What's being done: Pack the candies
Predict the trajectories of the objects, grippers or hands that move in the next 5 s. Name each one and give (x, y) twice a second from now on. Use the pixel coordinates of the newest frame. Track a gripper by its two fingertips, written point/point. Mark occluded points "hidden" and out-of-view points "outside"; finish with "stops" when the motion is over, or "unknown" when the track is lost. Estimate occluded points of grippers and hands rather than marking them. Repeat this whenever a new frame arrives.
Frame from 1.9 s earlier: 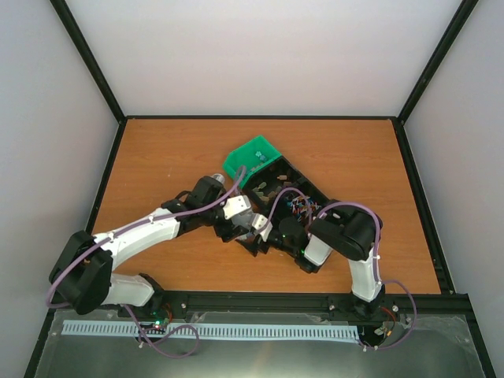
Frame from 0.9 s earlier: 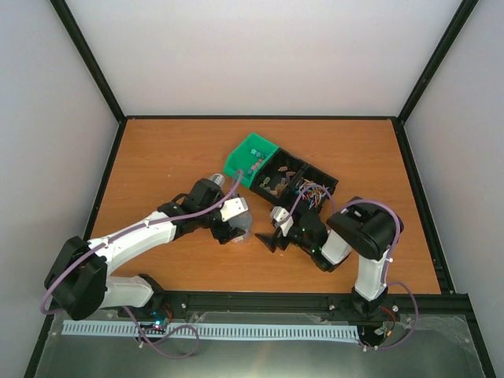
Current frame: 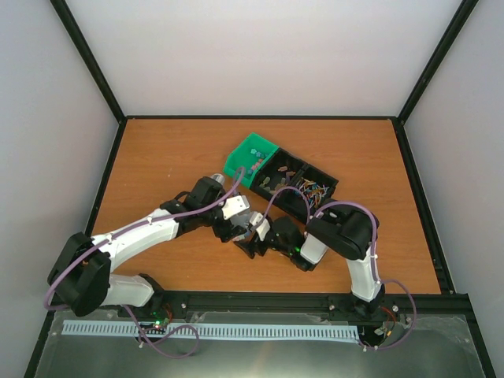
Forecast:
robot's left gripper: (235, 208)/(245, 231) (241, 214)/(242, 241) (242, 215)/(243, 241) (240, 212)/(248, 236) (246, 221)/(241, 248) (243, 214)/(248, 238) (243, 210)/(251, 234) (251, 215)/(247, 241) (246, 209)/(255, 232) (249, 210)/(253, 235) (253, 215)/(250, 240)
robot's right gripper: (234, 242)/(248, 220) (238, 245)/(249, 225) (241, 249)/(252, 224) (238, 243)/(250, 222) (242, 252)/(249, 231) (244, 248)/(254, 224) (244, 239)/(252, 222) (247, 246)/(255, 224) (245, 241)/(257, 217) (246, 239)/(257, 219) (246, 248)/(257, 222)

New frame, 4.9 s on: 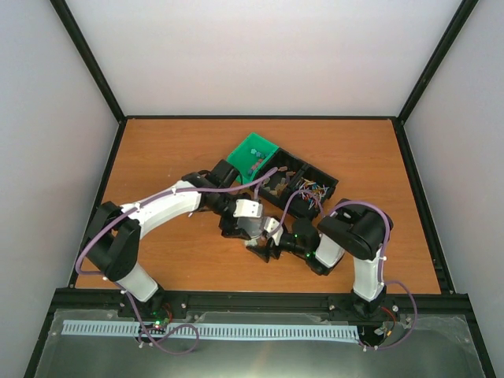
clear candy jar: (251, 231) (251, 226) (252, 228) (253, 227) (252, 226) (252, 226) (251, 225) (251, 229) (253, 232) (249, 225) (246, 219)
silver jar lid: (250, 222) (250, 217) (251, 220) (253, 218) (252, 218) (252, 218) (251, 218) (251, 222) (252, 225) (248, 217) (245, 211)
robot's left gripper: (253, 215)/(249, 240) (247, 208)/(253, 231) (250, 211)/(255, 235) (253, 212)/(253, 238) (250, 208)/(259, 231) (254, 221)/(246, 246) (249, 209)/(255, 233) (250, 215)/(251, 241) (254, 220)/(247, 245) (246, 206)/(246, 231) (241, 200)/(245, 224)
robot's right gripper: (247, 247)/(257, 222) (247, 243)/(259, 218) (246, 239)/(256, 218) (248, 245)/(258, 219) (246, 238)/(258, 215) (246, 248)/(252, 225) (245, 241)/(256, 217) (245, 244)/(254, 222) (247, 250)/(254, 226) (254, 243)/(264, 215) (256, 242)/(266, 213)

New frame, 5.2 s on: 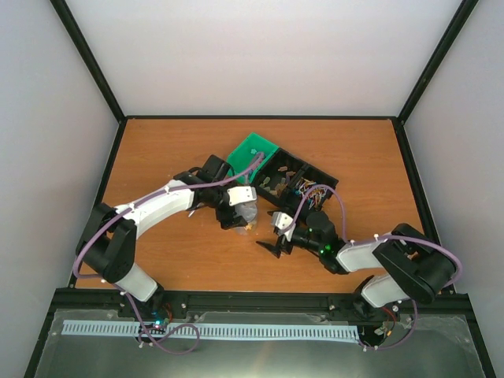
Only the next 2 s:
robot's left gripper: (240, 199)/(245, 224) (228, 205)/(235, 230) (229, 151)/(245, 173) (168, 122)/(191, 124) (156, 170)/(180, 168)
robot's right gripper: (257, 241)/(268, 213) (263, 214)/(277, 185) (270, 151)/(293, 125) (335, 109)/(362, 103) (360, 154)/(384, 157)

